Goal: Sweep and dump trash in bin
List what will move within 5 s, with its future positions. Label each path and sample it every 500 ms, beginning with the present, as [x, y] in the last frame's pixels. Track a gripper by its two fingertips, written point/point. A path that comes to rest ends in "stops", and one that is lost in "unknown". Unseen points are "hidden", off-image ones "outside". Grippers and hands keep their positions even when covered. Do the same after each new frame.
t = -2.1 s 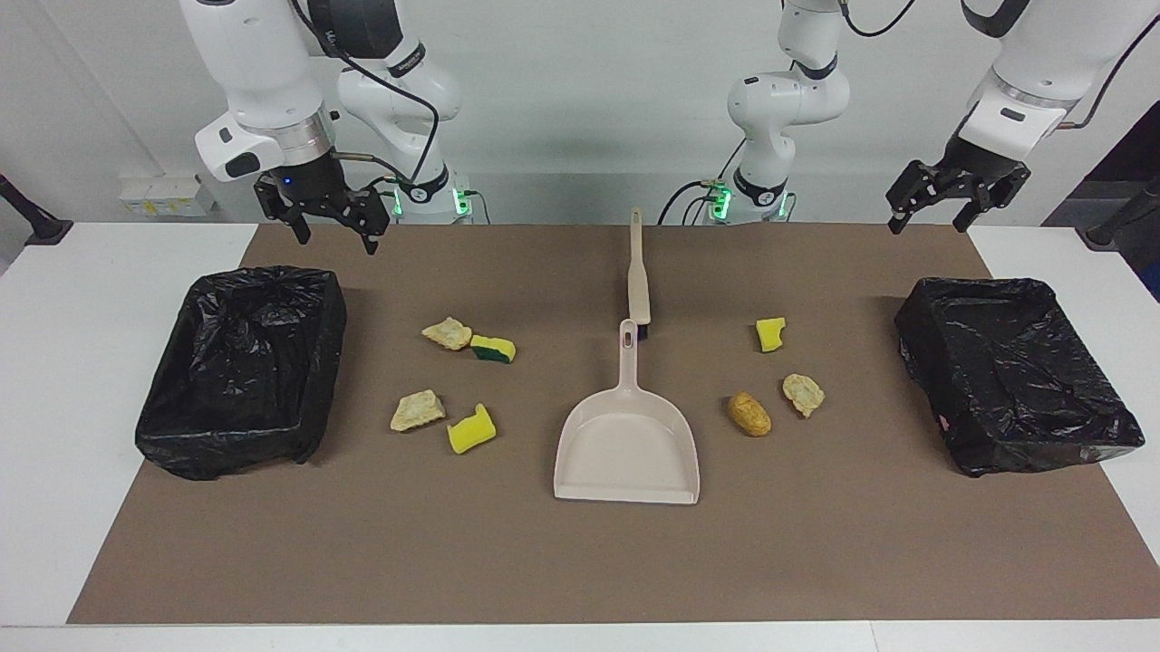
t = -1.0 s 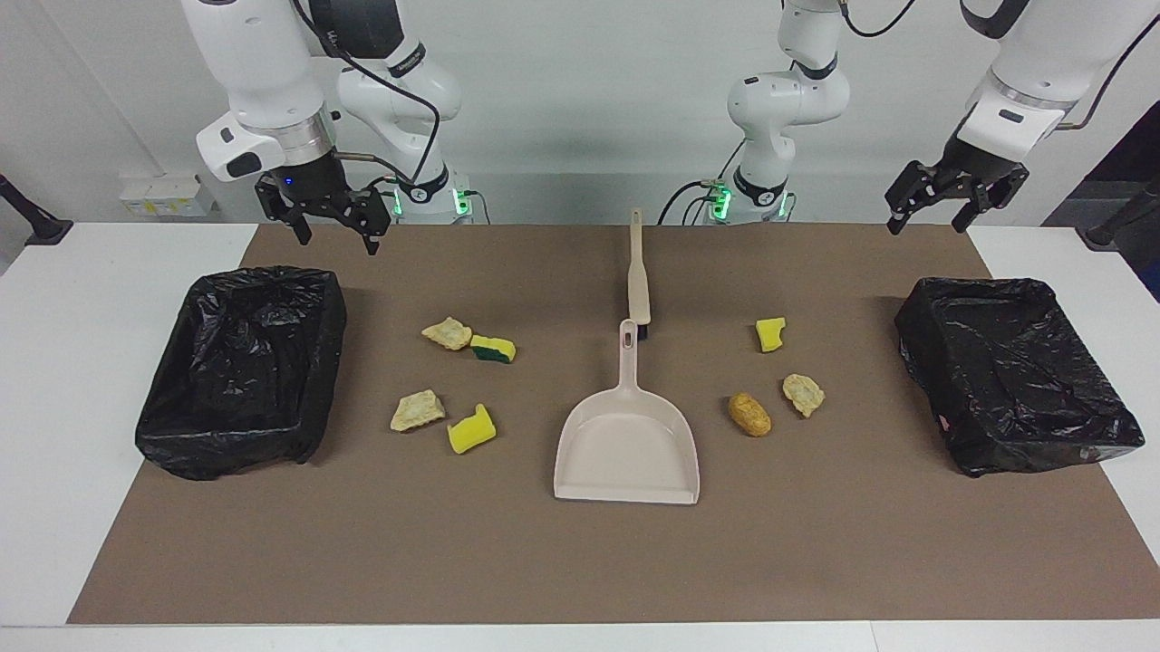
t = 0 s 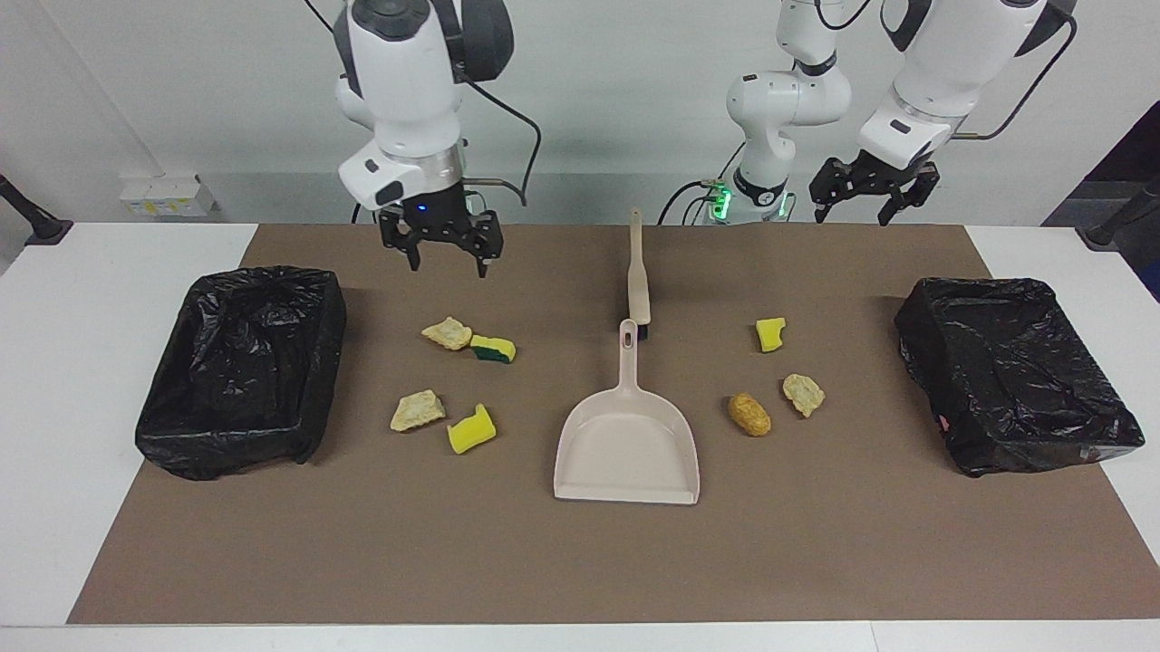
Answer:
beige dustpan: [627, 436] [627, 436] [627, 436] [627, 436] [627, 436] [615, 443] [611, 427] [604, 405] [594, 389] [600, 386] [606, 384]
beige hand brush: [638, 279] [638, 279] [638, 279] [638, 279] [638, 279] [638, 279] [638, 279] [665, 275] [715, 272] [804, 271] [820, 280]
robot's left gripper: [821, 219]/[879, 221] [743, 207]/[798, 210] [700, 173]/[748, 181] [698, 171]/[744, 180] [669, 188]/[713, 198] [619, 225]/[661, 233] [616, 237]/[651, 244] [634, 241]/[646, 244] [709, 218]/[722, 220] [796, 227]/[808, 224] [792, 235]/[802, 231]
robot's right gripper: [422, 268]/[484, 275] [557, 314]/[613, 322] [615, 334]/[667, 341] [604, 368]/[652, 375] [613, 371]/[641, 375] [614, 374]/[632, 377] [570, 358]/[588, 354] [537, 376]/[546, 362] [525, 384]/[526, 368] [539, 394]/[536, 378] [547, 392]/[544, 377]

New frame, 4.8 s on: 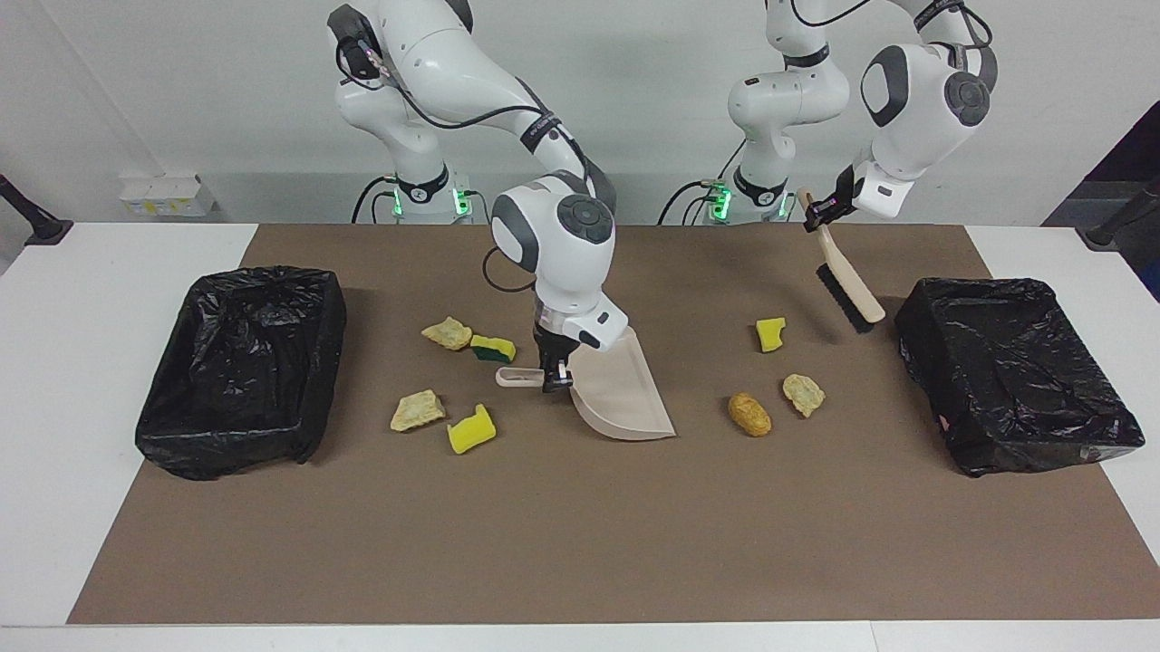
beige hand brush: [843, 270] [793, 291] [718, 315] [713, 314] [762, 320] [867, 342] [813, 365] [731, 363] [693, 334] [711, 322] [695, 315]
small yellow sponge piece: [770, 333] [770, 333] [707, 365] [640, 378] [599, 386] [602, 386] [608, 387] [609, 388] [623, 372] stops
brown potato: [749, 413] [749, 413] [749, 413] [749, 413] [749, 413] [749, 413] [749, 413] [705, 416] [646, 404] [631, 400] [631, 400]
rounded bread chunk: [803, 393] [803, 393] [803, 393] [803, 393] [803, 393] [803, 393] [778, 390] [704, 381] [672, 380] stops
robot's left gripper: [808, 229]/[818, 225] [761, 250]/[772, 246] [694, 272]/[705, 270] [644, 276]/[656, 277] [748, 270]/[761, 268] [840, 294]/[854, 292] [797, 321]/[809, 320] [710, 314]/[722, 316] [666, 288]/[678, 290] [710, 272]/[721, 273] [675, 272]/[686, 273]

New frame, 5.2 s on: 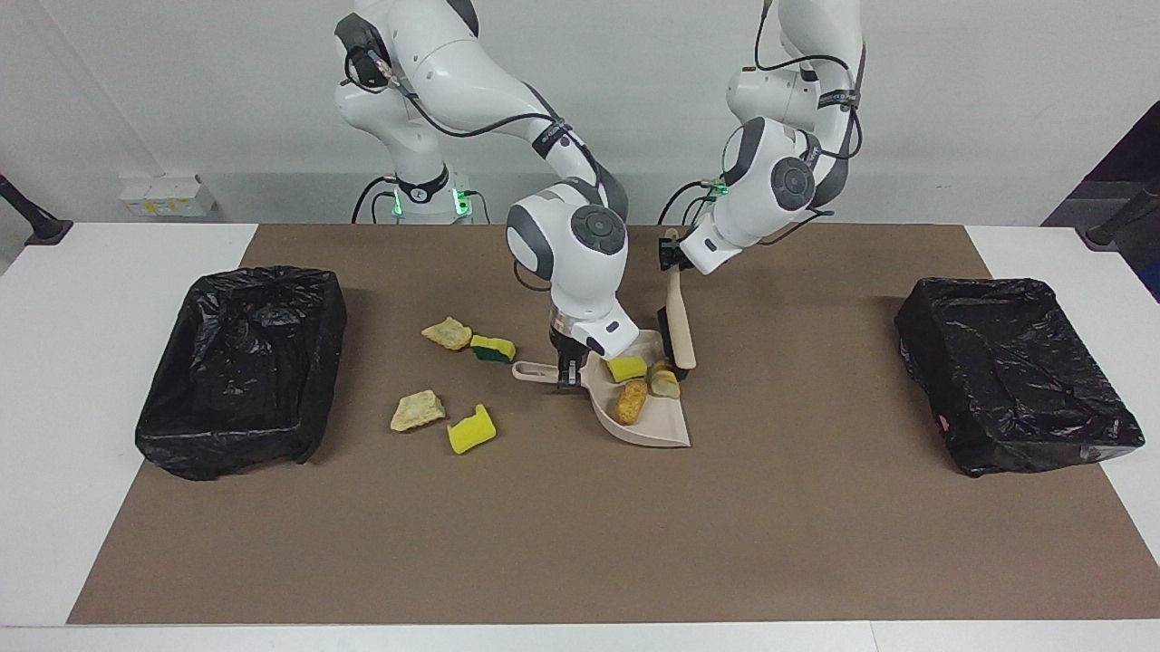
beige dustpan: [627, 388] [623, 391] [586, 385] [486, 360] [355, 332] [252, 316] [211, 337] [210, 349] [188, 336] [178, 327] [201, 322]
beige hand brush: [676, 312] [682, 304] [701, 284] [677, 273] [658, 278] stops
small yellow sponge piece: [627, 368] [615, 373] [580, 366] [486, 341] [357, 315] [255, 301] [226, 320] [252, 335] [253, 331] [250, 353] [243, 371]
brown potato: [631, 400] [621, 406] [583, 402] [485, 378] [352, 350] [248, 333] [224, 356] [281, 384] stops
rounded bread chunk: [663, 380] [649, 387] [616, 381] [524, 355] [395, 325] [294, 311] [267, 336] [304, 359] stops
robot's left gripper: [663, 268]/[674, 270] [661, 261]/[673, 263] [694, 229]/[706, 229] [646, 235]/[658, 234] [641, 238]/[653, 238] [639, 244]/[651, 244] [637, 246]/[655, 246] [662, 265]/[705, 262] [754, 275]/[800, 272] [806, 261]/[857, 254] [835, 265]/[888, 259]
robot's right gripper: [563, 389]/[563, 374] [562, 389]/[562, 374] [526, 386]/[528, 370] [415, 359]/[420, 343] [262, 335]/[268, 319] [158, 314]/[166, 299] [125, 328]/[132, 313] [129, 321]/[137, 304] [119, 292]/[128, 275] [110, 273]/[118, 256] [109, 264]/[120, 247]

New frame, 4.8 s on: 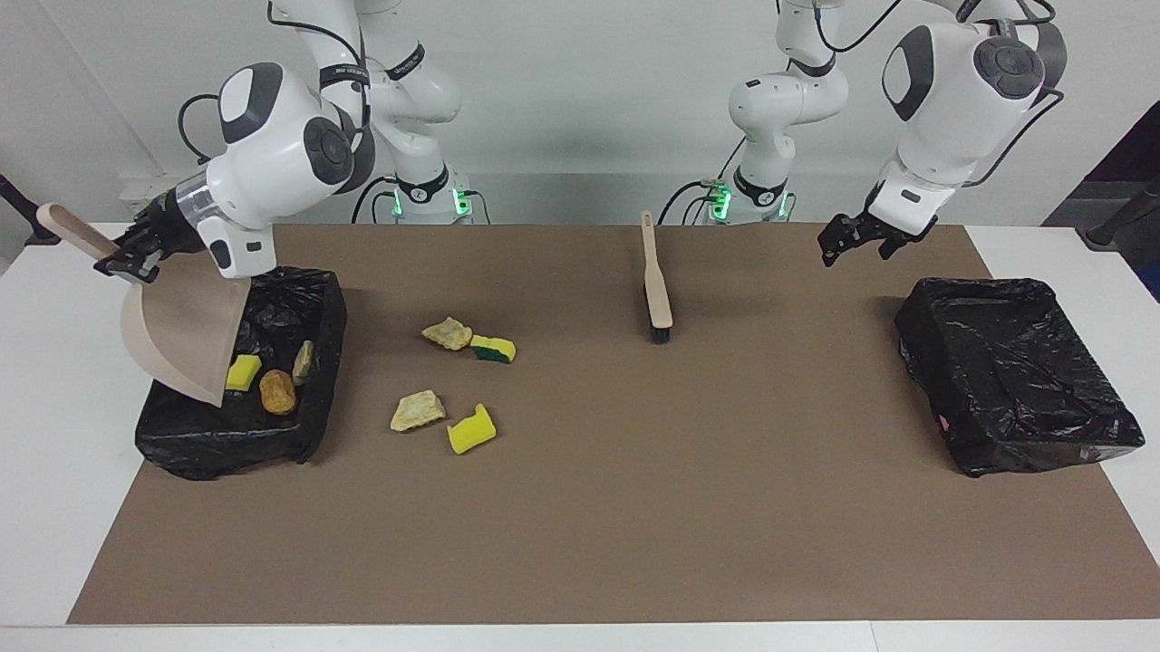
beige dustpan: [176, 322] [231, 322] [359, 358] [484, 407] [585, 448] [654, 457] [680, 448] stops
robot's left gripper: [829, 262]/[882, 255] [836, 270]/[891, 264] [841, 266]/[896, 261] [862, 229]/[920, 225] [870, 216]/[928, 211] [874, 216]/[932, 211] [896, 217]/[951, 209] stops
robot's right gripper: [103, 269]/[112, 251] [147, 270]/[161, 255] [282, 300]/[299, 290] [442, 343]/[460, 337] [562, 377]/[582, 375] [638, 388]/[656, 388] [663, 382]/[681, 382] [666, 380]/[684, 380] [659, 378]/[694, 378] [653, 324]/[705, 323] [638, 254]/[684, 252]

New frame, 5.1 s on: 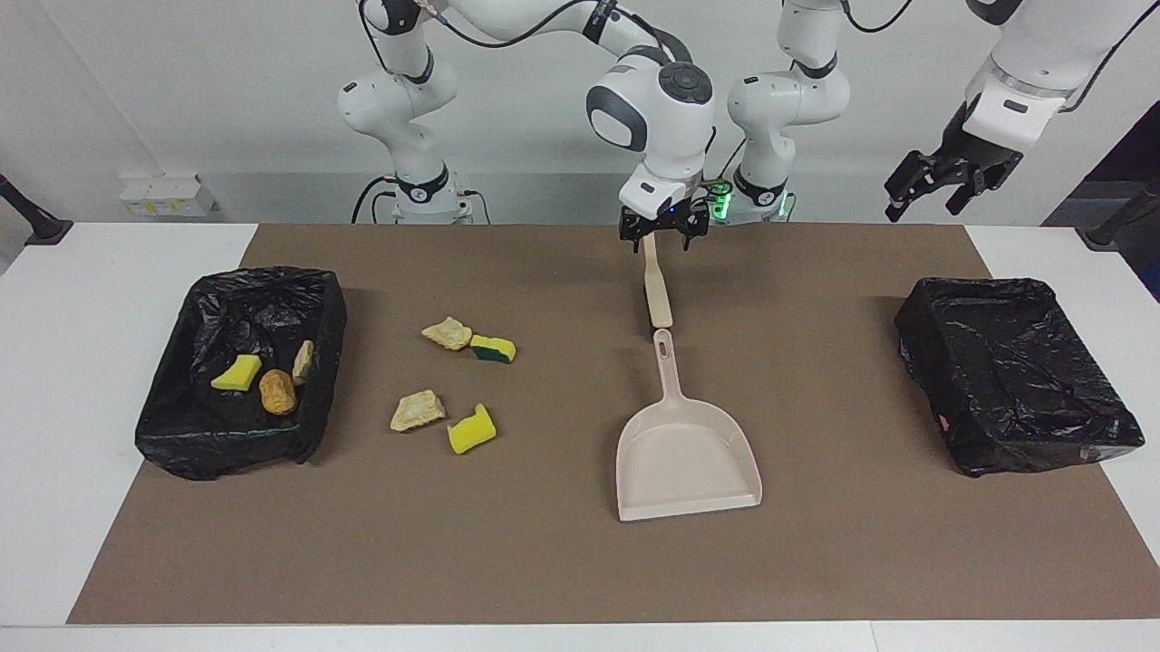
beige dustpan: [685, 449] [685, 449] [685, 449] [685, 449] [692, 451] [721, 457] [771, 408] [740, 346] [693, 338] [676, 335] [676, 335]
beige hand brush: [656, 284] [656, 284] [656, 284] [656, 284] [642, 282] [581, 272] [493, 280] [420, 296] [418, 309] [487, 338] [573, 327]
pale bread chunk: [446, 333] [446, 333] [446, 333] [446, 333] [446, 333] [446, 333] [446, 333] [446, 333] [449, 334] [510, 342] [596, 331]
yellow and green sponge piece: [493, 348] [493, 348] [493, 348] [493, 348] [493, 348] [493, 348] [493, 348] [493, 348] [494, 349] [528, 367] [607, 357]
robot's left gripper: [895, 217]/[951, 210] [838, 259]/[899, 258] [687, 355]/[741, 353] [646, 368]/[695, 368] [654, 362]/[679, 362] [694, 363]/[712, 364] [818, 304]/[836, 312] [810, 276]/[823, 289] [772, 289]/[780, 303] [753, 293]/[760, 306] [752, 294]/[759, 307]
robot's right gripper: [637, 250]/[682, 248] [624, 240]/[664, 238] [627, 235]/[664, 232] [638, 238]/[657, 236] [643, 238]/[655, 237] [592, 224]/[605, 225] [513, 230]/[525, 234] [451, 243]/[462, 248] [446, 256]/[457, 261] [505, 285]/[517, 288] [584, 289]/[597, 290]

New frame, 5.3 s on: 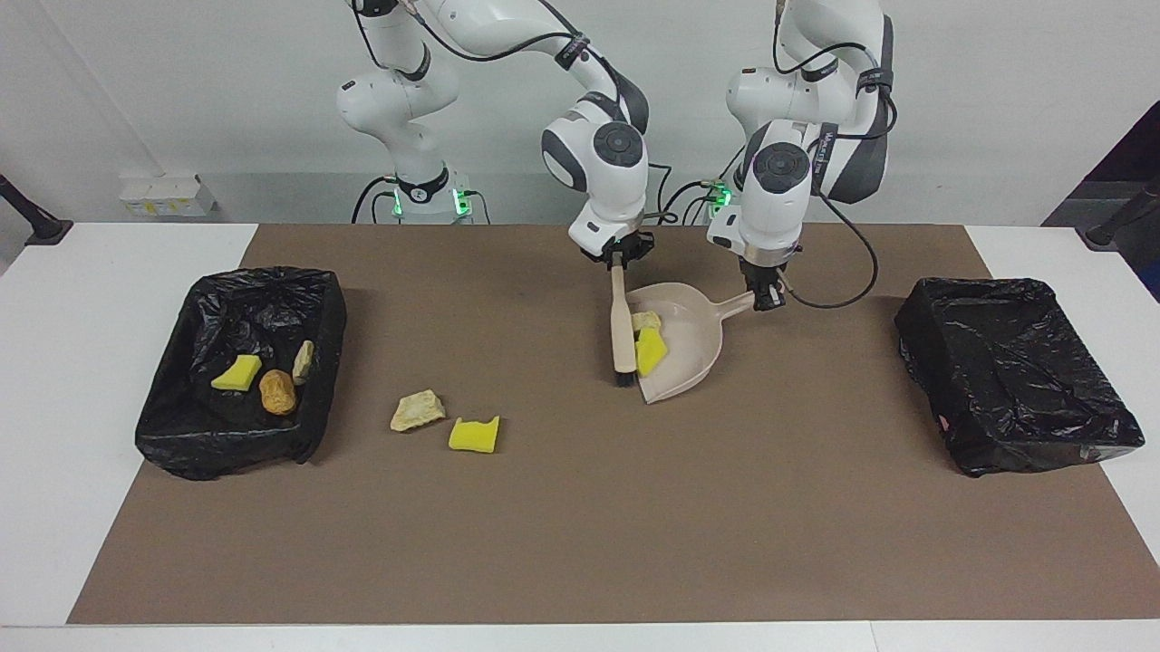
beige dustpan: [676, 335] [683, 345] [690, 358] [691, 362] [691, 362] [691, 362] [691, 362] [691, 362] [693, 365] [697, 369] [717, 371]
beige hand brush: [622, 321] [618, 320] [508, 374] [412, 411] [389, 411] [493, 408] [584, 372] [642, 339] [657, 326] stops
pale bread chunk: [643, 324] [667, 320] [672, 335] [672, 339] [672, 339] [672, 339] [672, 339] [680, 338] [687, 339] [690, 342] [706, 346]
yellow and green sponge piece: [651, 351] [677, 348] [683, 362] [685, 366] [685, 366] [685, 366] [686, 366] [694, 362] [700, 364] [705, 369] [724, 371]
pale bread chunk: [417, 411] [417, 411] [417, 411] [417, 411] [426, 410] [517, 393] [603, 358] [652, 346] [658, 350] [650, 354] [681, 357]
notched yellow sponge piece: [475, 435] [475, 435] [475, 435] [475, 435] [480, 435] [535, 439] [623, 420] [670, 410] [686, 413] [693, 418] [718, 420]
robot's left gripper: [752, 295]/[759, 308] [754, 304]/[762, 316] [762, 310]/[771, 322] [763, 313]/[772, 325] [762, 313]/[772, 325] [762, 313]/[772, 325] [763, 313]/[772, 325] [763, 313]/[773, 325] [763, 313]/[773, 325] [765, 314]/[776, 325] [782, 311]/[794, 322]
robot's right gripper: [610, 269]/[622, 268] [615, 256]/[628, 254] [498, 320]/[512, 319] [384, 348]/[399, 348] [375, 345]/[389, 344] [476, 346]/[490, 344] [570, 316]/[582, 312] [616, 285]/[628, 282] [633, 271]/[645, 267] [627, 266]/[640, 262] [624, 269]/[637, 265]

